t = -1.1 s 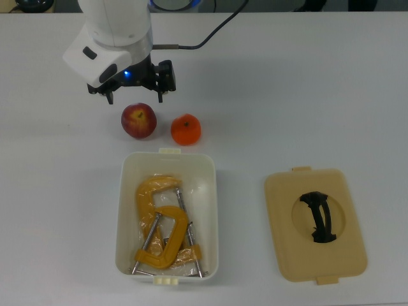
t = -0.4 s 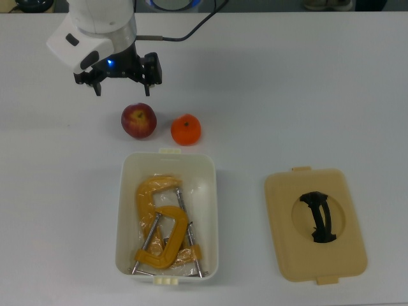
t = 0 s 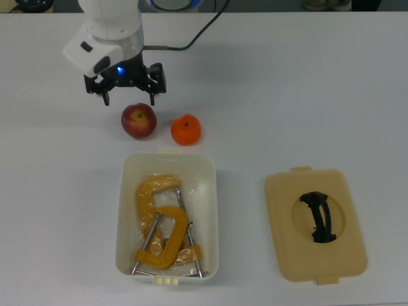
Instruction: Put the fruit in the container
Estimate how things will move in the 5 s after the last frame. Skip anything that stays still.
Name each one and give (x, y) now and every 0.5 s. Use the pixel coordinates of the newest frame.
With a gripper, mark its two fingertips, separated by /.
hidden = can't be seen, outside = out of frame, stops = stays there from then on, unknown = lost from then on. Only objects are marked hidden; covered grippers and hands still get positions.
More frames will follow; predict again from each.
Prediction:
red apple: (139, 120) (139, 120) (136, 120) (135, 119) (144, 130) (152, 171) (155, 190) stops
gripper: (110, 103)/(152, 103) (120, 113)/(158, 112) (120, 121)/(154, 119) (118, 118)/(154, 117) (122, 118)/(164, 119) (134, 165)/(175, 168) (137, 129)/(180, 132) (149, 95)/(189, 92) (165, 118)/(201, 113) (167, 126)/(202, 121) (169, 128)/(196, 124)

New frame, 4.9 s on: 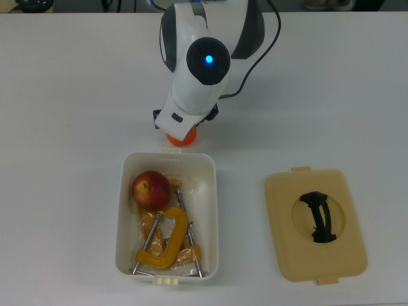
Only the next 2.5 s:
orange tangerine: (182, 131) (183, 131) (185, 120) (168, 163) (190, 187) (198, 189)
gripper: (168, 128)/(196, 124) (170, 128)/(197, 124) (168, 115)/(201, 113) (148, 155)/(182, 156) (141, 152)/(187, 154) (122, 104)/(167, 105)

